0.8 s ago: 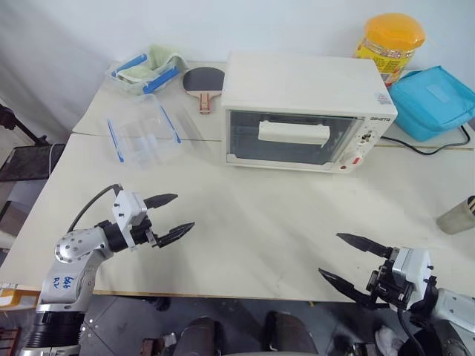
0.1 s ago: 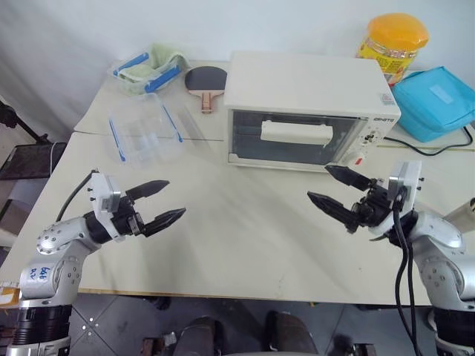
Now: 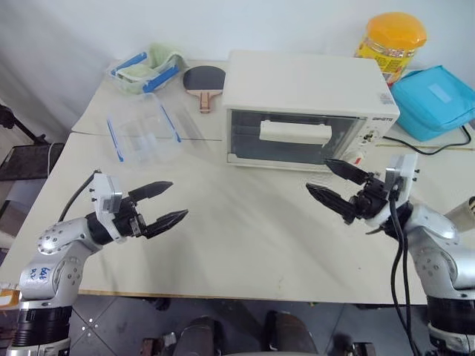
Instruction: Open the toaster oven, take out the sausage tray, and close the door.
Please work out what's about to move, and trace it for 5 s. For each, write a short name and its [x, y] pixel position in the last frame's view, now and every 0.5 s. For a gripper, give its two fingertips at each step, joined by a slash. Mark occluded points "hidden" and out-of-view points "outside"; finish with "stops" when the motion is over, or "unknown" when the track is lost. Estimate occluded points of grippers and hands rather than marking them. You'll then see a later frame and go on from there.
glass toaster oven door: [289, 139] [287, 140] [287, 156] [286, 171] [283, 189] [277, 197] [272, 197] [269, 197] [268, 197] [268, 196] [274, 196]
metal baking tray: hidden hidden hidden hidden [292, 118] [289, 119] [283, 117] [280, 116] [278, 118] [277, 128] [282, 160]
red sausage: hidden hidden hidden hidden hidden hidden hidden hidden hidden [277, 119] [281, 145]
left gripper: [174, 183]/[189, 211] [180, 190]/[194, 217] [203, 178]/[213, 196] [227, 166]/[232, 176] [244, 165]/[246, 168] [242, 191]/[243, 193] [216, 183]/[227, 201] [206, 172]/[223, 200] [221, 143]/[239, 169] [228, 125]/[246, 148] [223, 129]/[239, 151]
right gripper: [324, 160]/[306, 185] [319, 145]/[298, 165] [323, 169]/[303, 193] [327, 193]/[307, 222] [344, 222]/[321, 252] [387, 185]/[352, 213] [331, 150]/[318, 164] [290, 128]/[292, 132] [283, 127]/[284, 131] [282, 138]/[283, 141] [287, 170]/[288, 174]

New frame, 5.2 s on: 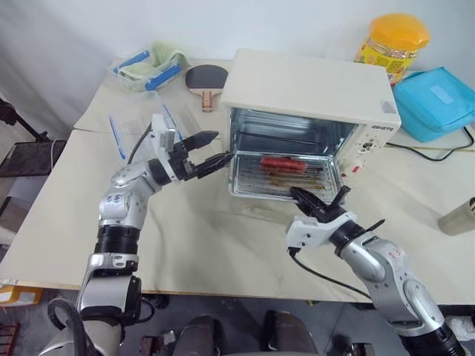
glass toaster oven door: [278, 197] [278, 197] [276, 197] [273, 197] [276, 193] [279, 184] [281, 174] [296, 151] [298, 147] [297, 146] [291, 145]
metal baking tray: [285, 177] [276, 174] [257, 177] [231, 180] [198, 189] [167, 194] [137, 199] [183, 203] [250, 210] [288, 219] [287, 226]
red sausage: [284, 163] [272, 160] [251, 162] [235, 188] [209, 202] [184, 202] [159, 202] [195, 209] [251, 218] [294, 222] [305, 228]
left gripper: [219, 133]/[235, 154] [227, 179]/[224, 183] [231, 182]/[227, 186] [207, 189]/[205, 193] [178, 201]/[177, 205] [154, 209]/[154, 213] [130, 217]/[131, 222] [166, 215]/[165, 220] [224, 214]/[221, 218] [263, 216]/[259, 219] [244, 217]/[234, 225]
right gripper: [290, 188]/[292, 191] [281, 186]/[282, 190] [264, 187]/[266, 191] [290, 184]/[284, 199] [319, 188]/[313, 198] [323, 189]/[320, 196] [327, 191]/[328, 194] [349, 204]/[343, 216] [375, 222]/[358, 254] [394, 251]/[374, 286] [398, 254]/[379, 289]

